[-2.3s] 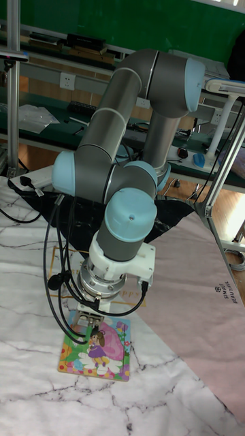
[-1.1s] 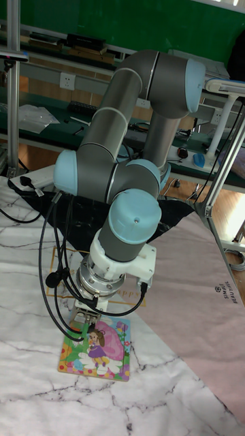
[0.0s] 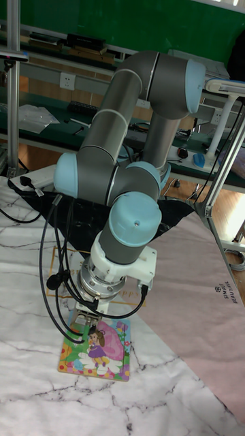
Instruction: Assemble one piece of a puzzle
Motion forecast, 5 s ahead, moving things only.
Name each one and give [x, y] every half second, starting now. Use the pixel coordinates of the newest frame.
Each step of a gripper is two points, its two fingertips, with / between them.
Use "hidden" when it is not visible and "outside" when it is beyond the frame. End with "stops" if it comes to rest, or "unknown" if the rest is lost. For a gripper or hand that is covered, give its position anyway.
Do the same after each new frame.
black two-finger gripper: [85, 333]/[85, 329] [84, 332]/[85, 328] [84, 332]/[85, 328] [83, 331]/[84, 328] [89, 330]/[90, 326] [94, 331]/[95, 327] [99, 333]/[100, 330] [103, 336]/[104, 332] stops

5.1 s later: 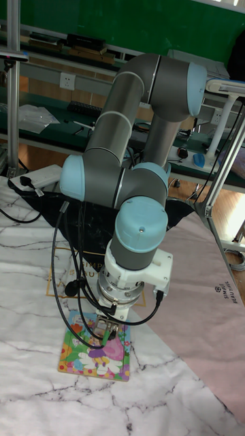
black two-finger gripper: [103, 335]/[105, 331] [103, 335]/[104, 332] [103, 336]/[104, 332] [104, 337]/[106, 333] [106, 339]/[107, 335] [107, 340]/[108, 336] [107, 341]/[108, 337] [107, 342]/[108, 338] [106, 342]/[107, 338] [105, 341]/[107, 337] [104, 340]/[105, 336]

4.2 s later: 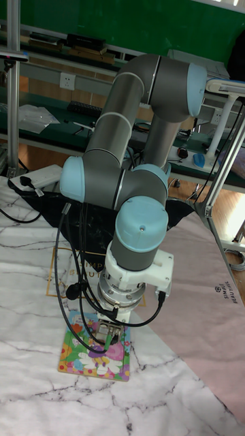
black two-finger gripper: [106, 342]/[107, 338] [105, 341]/[106, 337] [104, 339]/[105, 335] [103, 338]/[104, 334] [101, 337]/[102, 333] [99, 338]/[100, 334] [97, 339]/[98, 335] [96, 339]/[97, 335] [96, 338]/[97, 334] [96, 337]/[98, 333] [94, 336]/[95, 333]

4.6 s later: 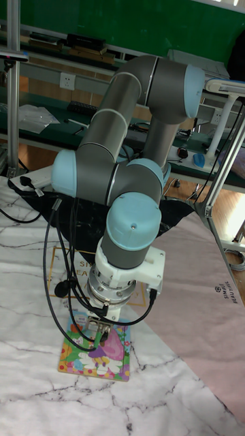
black two-finger gripper: [96, 337]/[98, 333] [94, 336]/[95, 333] [91, 336]/[92, 332] [88, 336]/[89, 332] [89, 333]/[90, 329] [92, 336]/[93, 332] [95, 339]/[96, 335] [97, 340]/[98, 336] [97, 340]/[98, 336] [97, 339]/[99, 335] [101, 334]/[103, 329]

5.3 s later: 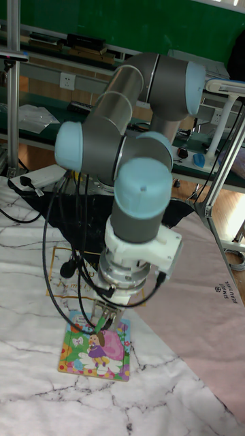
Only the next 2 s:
black two-finger gripper: [104, 329]/[107, 323] [106, 335]/[114, 330] [108, 341]/[120, 338] [114, 348]/[122, 346] [117, 352]/[124, 351]

